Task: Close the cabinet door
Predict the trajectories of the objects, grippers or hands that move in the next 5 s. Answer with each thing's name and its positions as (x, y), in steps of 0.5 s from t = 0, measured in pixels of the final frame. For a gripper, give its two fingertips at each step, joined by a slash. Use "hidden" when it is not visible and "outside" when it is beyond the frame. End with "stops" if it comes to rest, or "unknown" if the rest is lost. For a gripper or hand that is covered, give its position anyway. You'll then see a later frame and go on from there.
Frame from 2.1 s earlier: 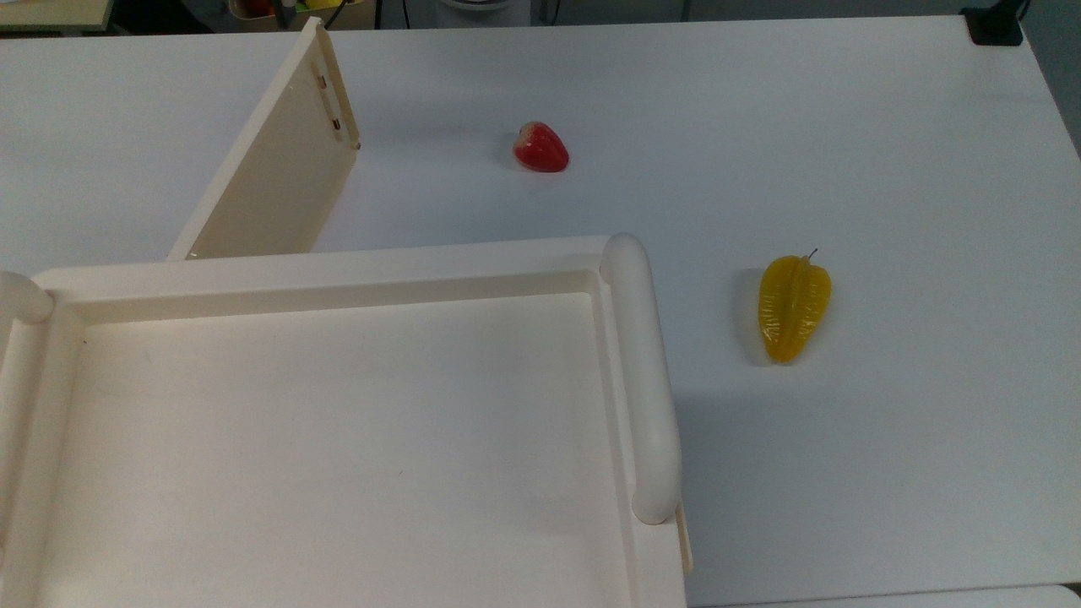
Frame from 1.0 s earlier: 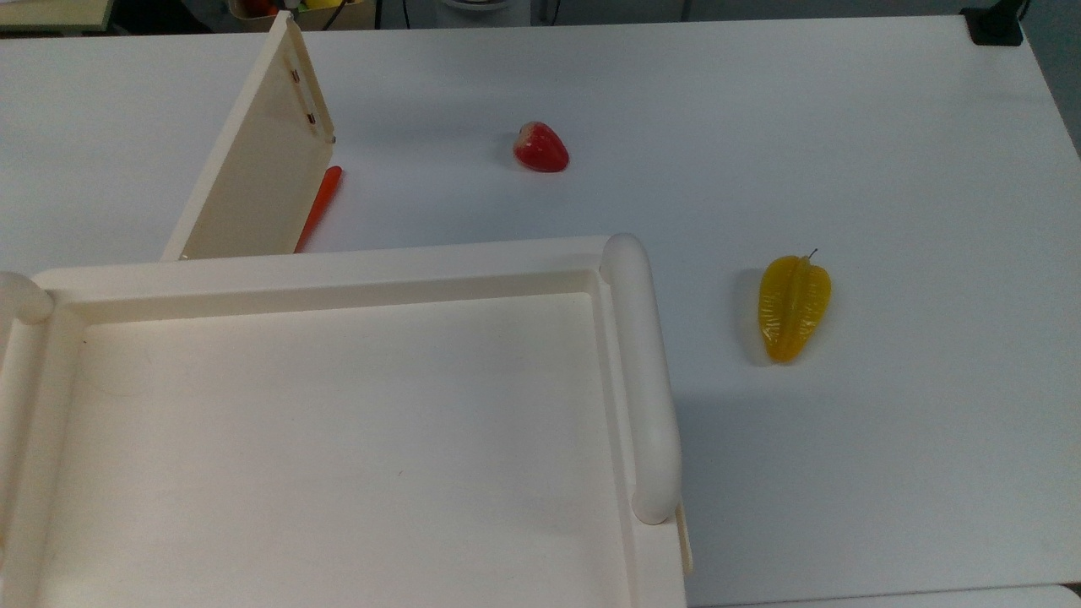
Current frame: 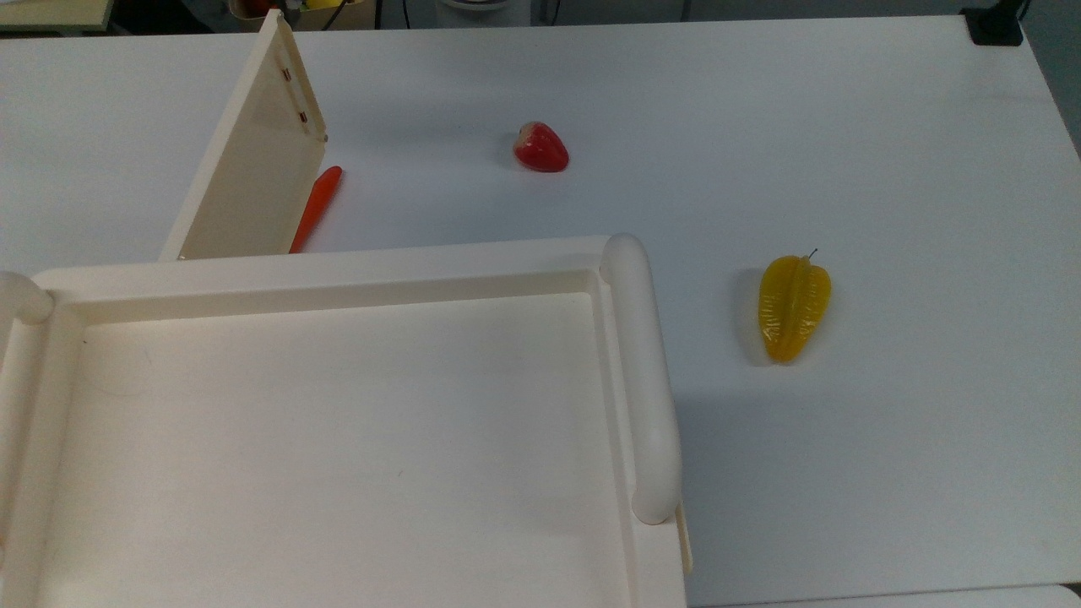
black two-finger gripper: (191, 17)/(292, 24) (191, 23)/(292, 29) (191, 25)/(292, 32) (192, 25)/(294, 32) (194, 27)/(295, 34) (195, 27)/(296, 34) (198, 27)/(299, 35) (212, 35)/(311, 44) (252, 61)/(352, 72) (271, 61)/(371, 74) (270, 55)/(370, 67)

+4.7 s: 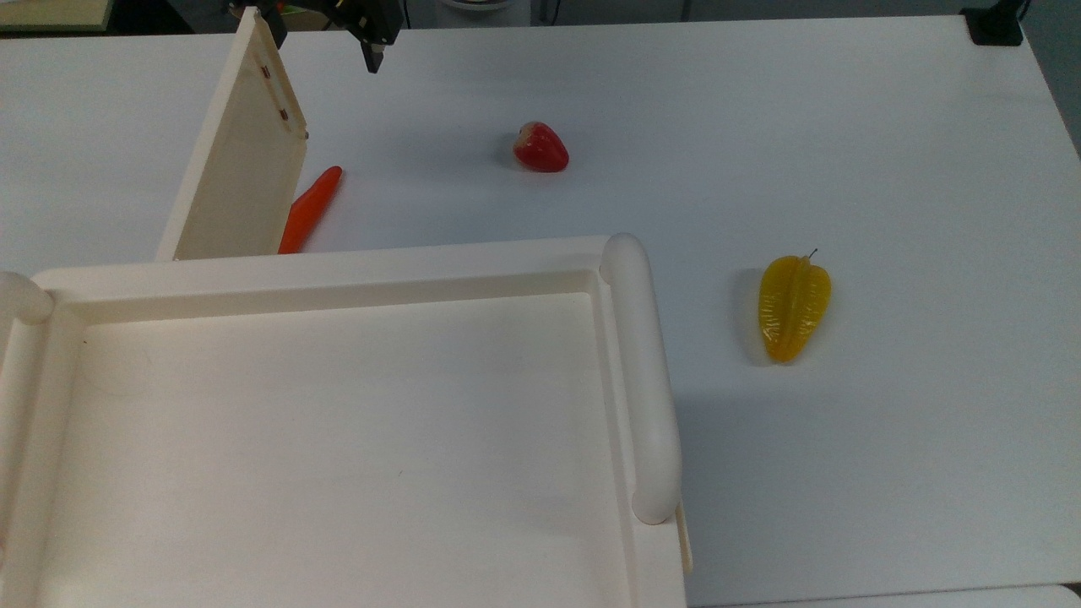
cream cabinet door: (241, 182) (241, 182) (241, 182) (240, 182) (242, 183) (270, 190) (307, 207) (344, 235) (366, 260) (376, 275) hidden
black two-finger gripper: (274, 59)/(373, 73) (270, 53)/(364, 64) (285, 61)/(312, 61) (250, 64)/(274, 64) (238, 64)/(262, 64) (273, 79)/(297, 77) (335, 106)/(359, 102) (385, 138)/(410, 135) (440, 179)/(465, 175) (454, 210)/(485, 206) (479, 243)/(512, 241)

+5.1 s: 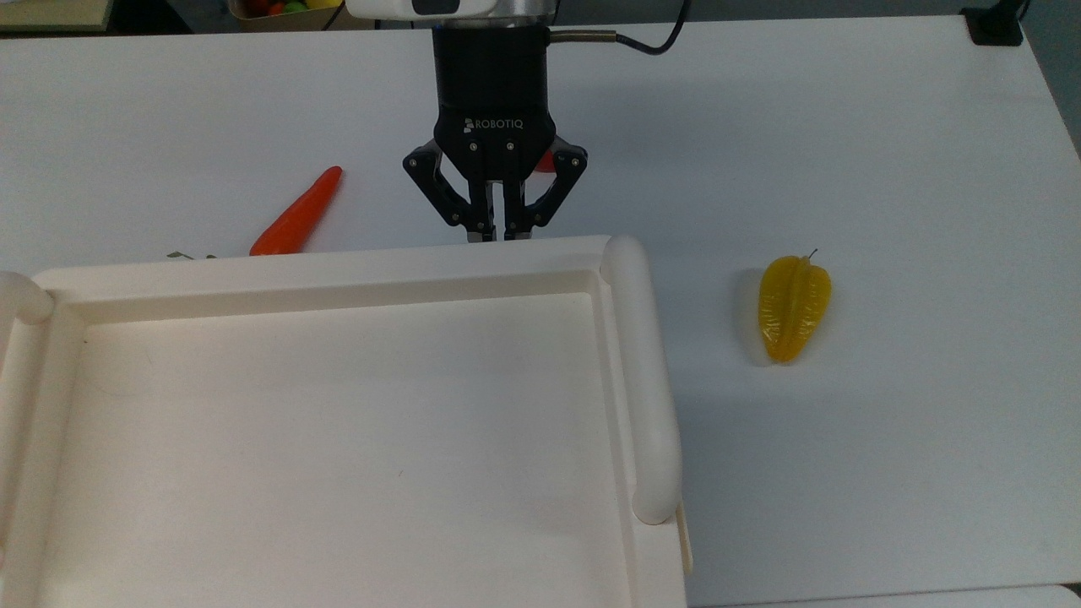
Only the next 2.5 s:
black two-finger gripper: (483, 248)/(517, 247) (493, 261)/(525, 260) (497, 268)/(530, 266) (503, 265)/(532, 263) (436, 147)/(462, 150) (355, 39)/(439, 57)

